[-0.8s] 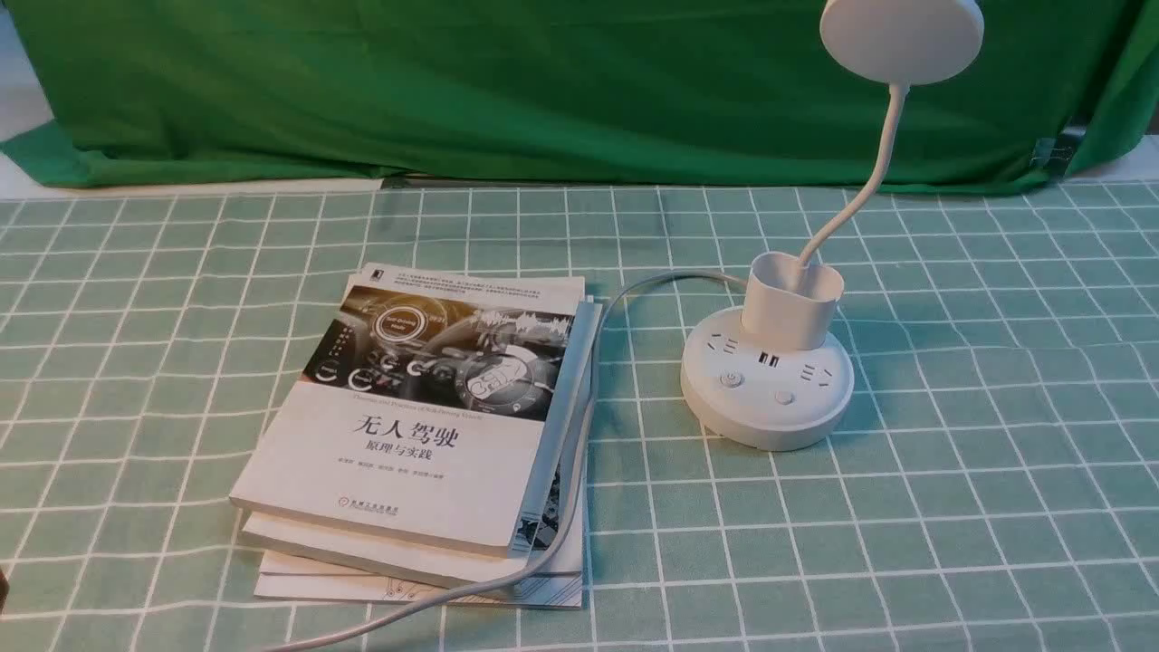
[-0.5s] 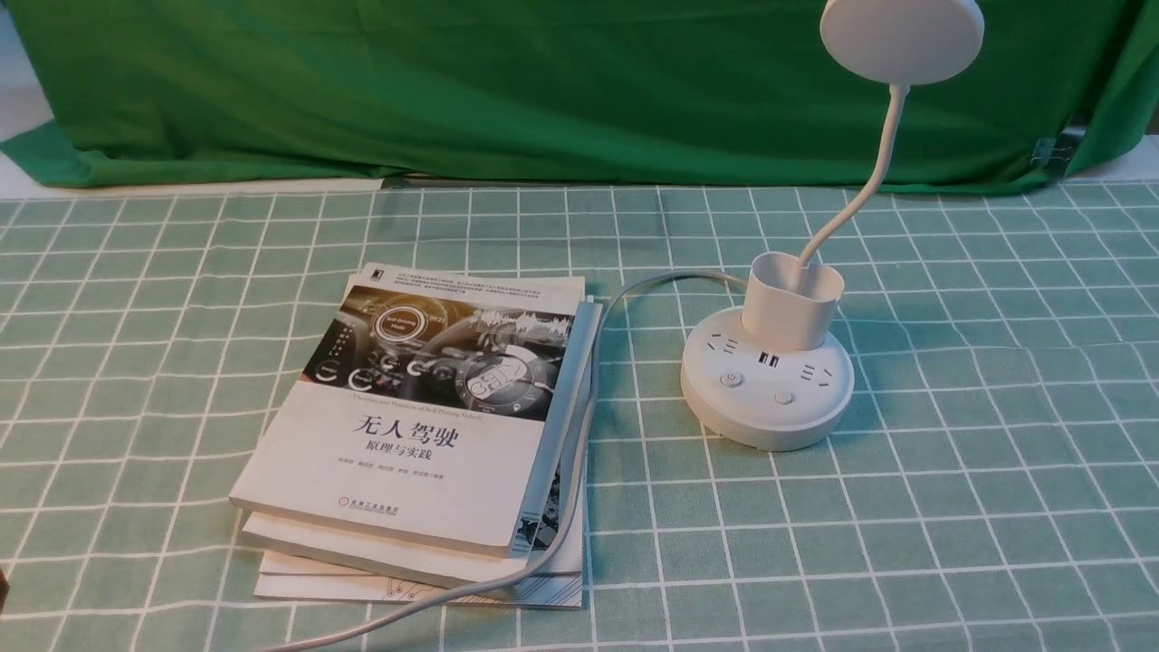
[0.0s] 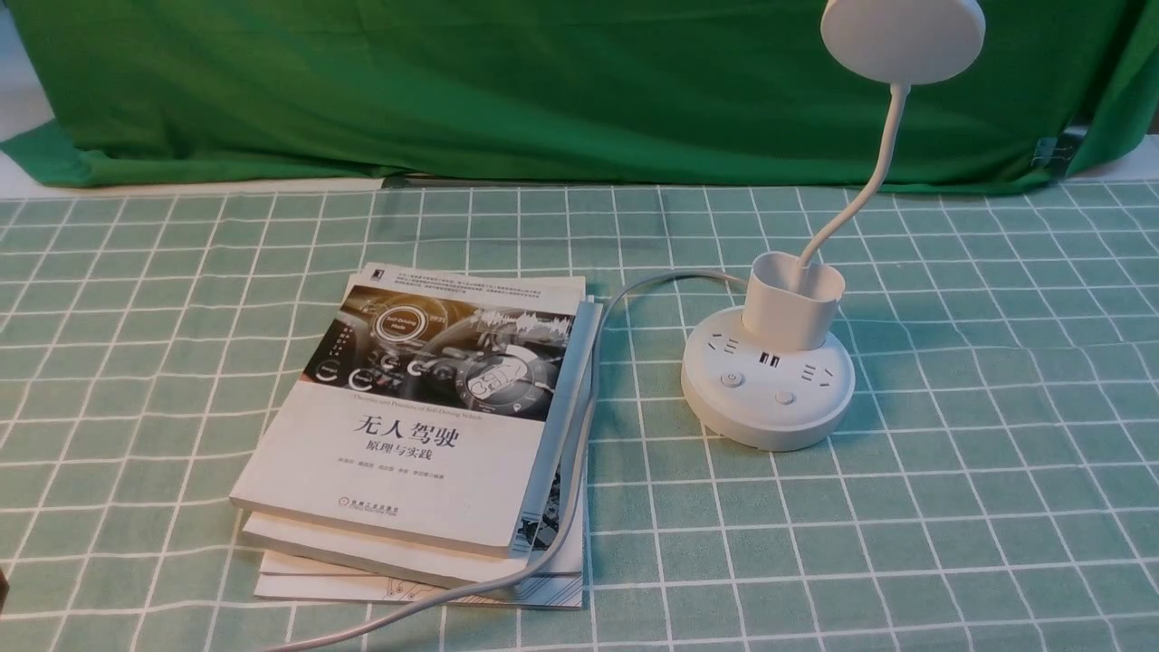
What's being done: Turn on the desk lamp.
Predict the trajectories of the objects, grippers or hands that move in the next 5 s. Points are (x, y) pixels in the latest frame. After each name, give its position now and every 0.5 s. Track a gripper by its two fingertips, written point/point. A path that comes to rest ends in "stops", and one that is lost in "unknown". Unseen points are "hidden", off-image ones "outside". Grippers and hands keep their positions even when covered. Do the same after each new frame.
robot's right gripper: outside outside outside outside (923, 392)/(927, 391) (831, 388)/(834, 387) (798, 384)/(801, 382) (791, 387)/(794, 385) (787, 393)/(791, 392) (787, 392)/(790, 391) (936, 367)/(942, 365)

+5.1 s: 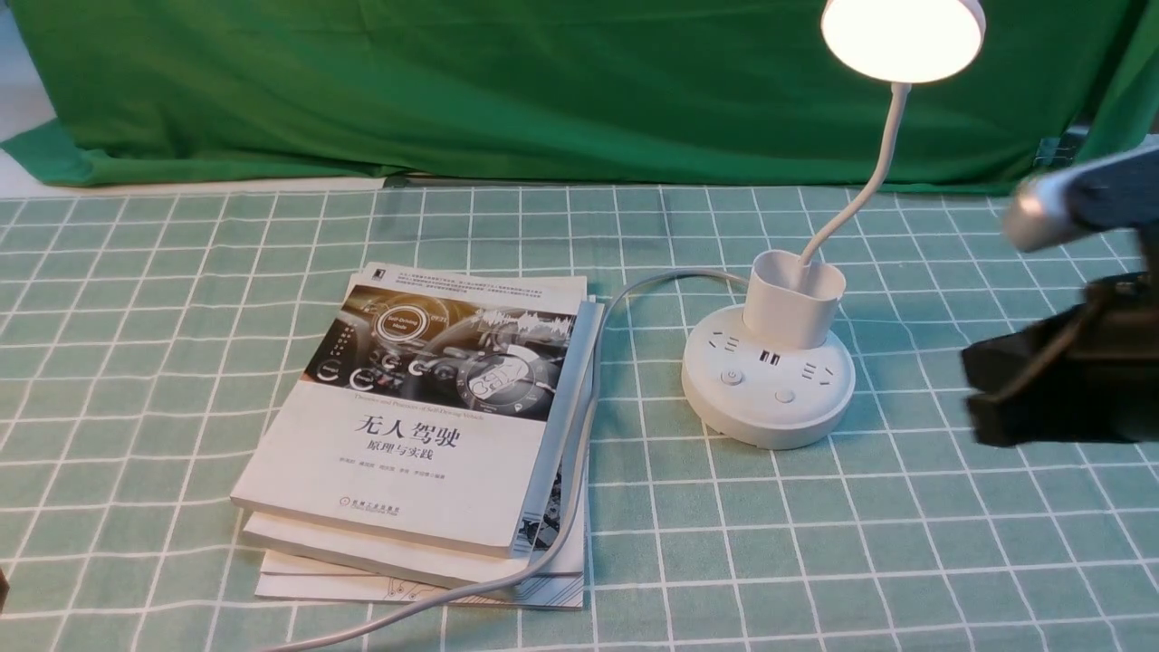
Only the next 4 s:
robot's right gripper: (980, 358)/(988, 355) outside outside outside outside stops

